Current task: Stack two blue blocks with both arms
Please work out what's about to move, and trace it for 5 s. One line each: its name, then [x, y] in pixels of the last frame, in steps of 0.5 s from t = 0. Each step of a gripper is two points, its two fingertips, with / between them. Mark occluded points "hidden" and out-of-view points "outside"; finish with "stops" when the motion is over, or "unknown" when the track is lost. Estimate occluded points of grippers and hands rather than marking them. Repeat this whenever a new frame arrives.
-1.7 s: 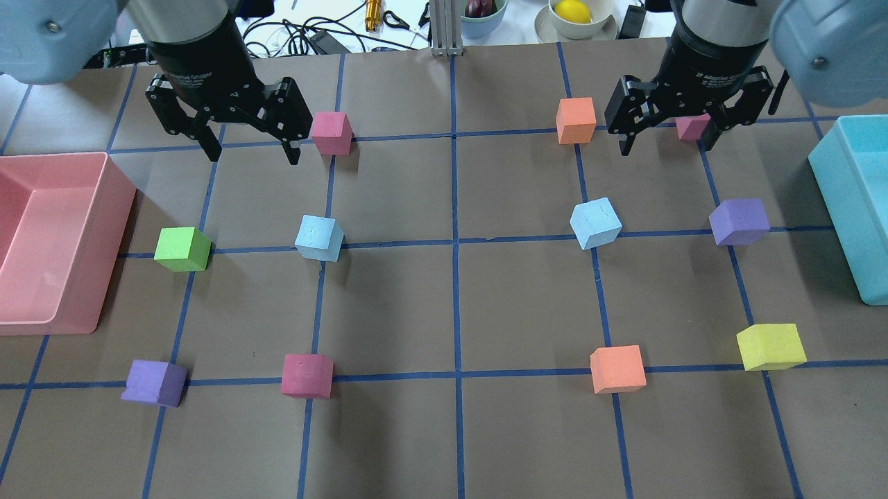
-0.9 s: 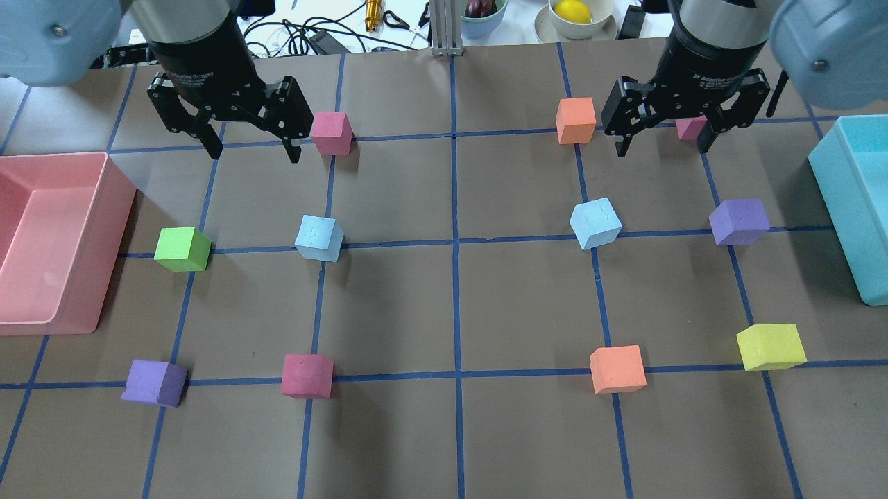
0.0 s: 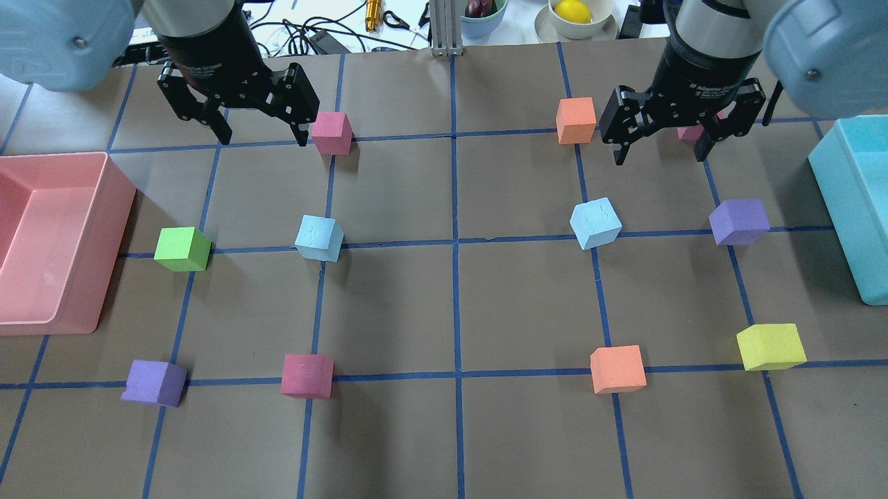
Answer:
light blue block: [319, 238] [319, 238] [319, 238] [319, 238] [319, 238] [319, 238] [319, 238] [320, 239] [322, 240] [318, 225] [313, 204]
light blue block: [595, 223] [595, 223] [595, 223] [595, 223] [595, 223] [595, 223] [595, 223] [579, 203] [557, 174] [511, 168] [469, 173]
robot's left gripper: [232, 140]/[302, 141] [233, 142]/[303, 144] [234, 149]/[303, 150] [233, 148]/[302, 150] [233, 153]/[301, 155] [239, 170]/[303, 170] [272, 208]/[326, 208] [294, 235]/[342, 237] [303, 245]/[344, 248] [309, 236]/[337, 238] [300, 209]/[328, 211]
robot's right gripper: [620, 159]/[694, 156] [620, 159]/[694, 156] [619, 158]/[692, 155] [598, 155]/[658, 148] [580, 188]/[629, 176] [576, 215]/[623, 203] [575, 223]/[621, 212] [585, 217]/[612, 210] [557, 171]/[586, 170] [485, 154]/[510, 155] [457, 169]/[481, 171]

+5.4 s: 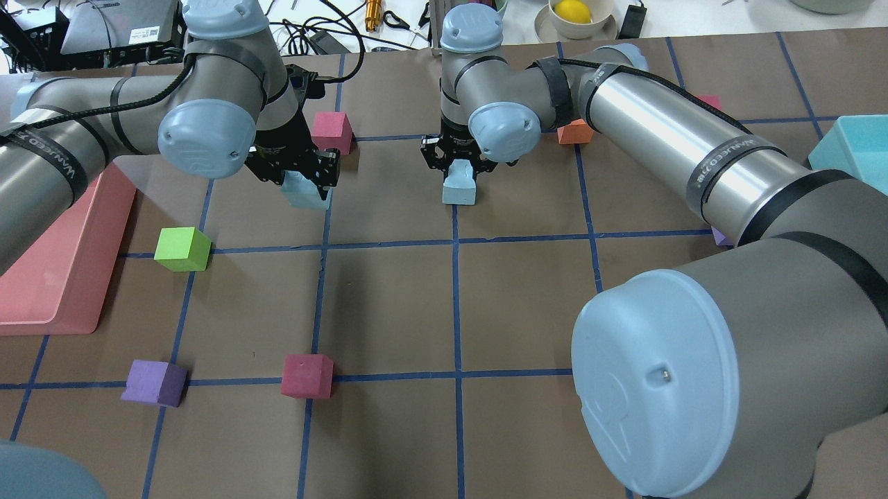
light blue block: [307, 187] [310, 185] [334, 173] [376, 161] [428, 160] [452, 164] stops
robot's left gripper: [294, 194]/[324, 196] [297, 194]/[326, 196] [317, 177]/[346, 177] [354, 167]/[383, 167] [410, 163]/[438, 161] [444, 179]/[472, 179] [447, 176]/[475, 176] [441, 177]/[468, 178] [443, 177]/[470, 177] [443, 174]/[472, 174] [433, 171]/[482, 171]
robot's right gripper: [449, 178]/[474, 180] [446, 181]/[475, 182] [439, 175]/[485, 177] [481, 141]/[531, 144] [558, 115]/[618, 119] [605, 120]/[674, 124] [624, 131]/[697, 132] [626, 143]/[700, 144] stops

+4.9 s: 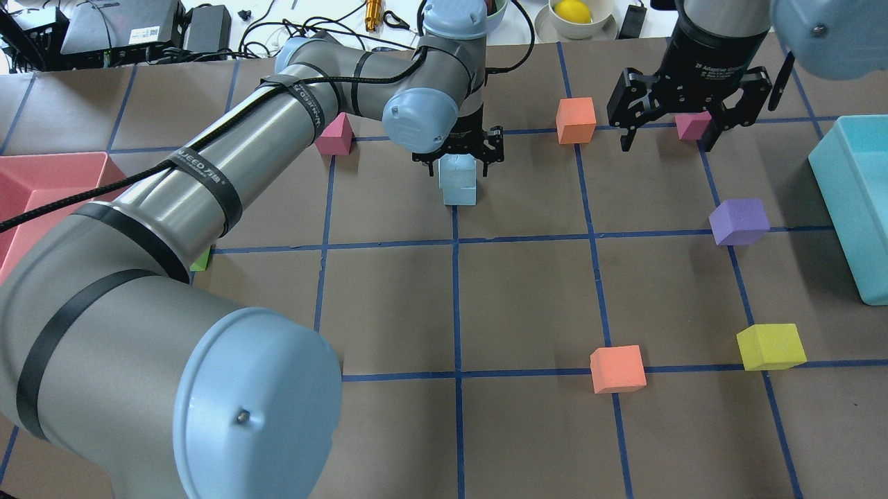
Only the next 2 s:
robot's left gripper: [434, 172]/[482, 172] [430, 164]/[481, 162] [386, 144]/[446, 141] [313, 147]/[380, 144] [268, 171]/[336, 169]

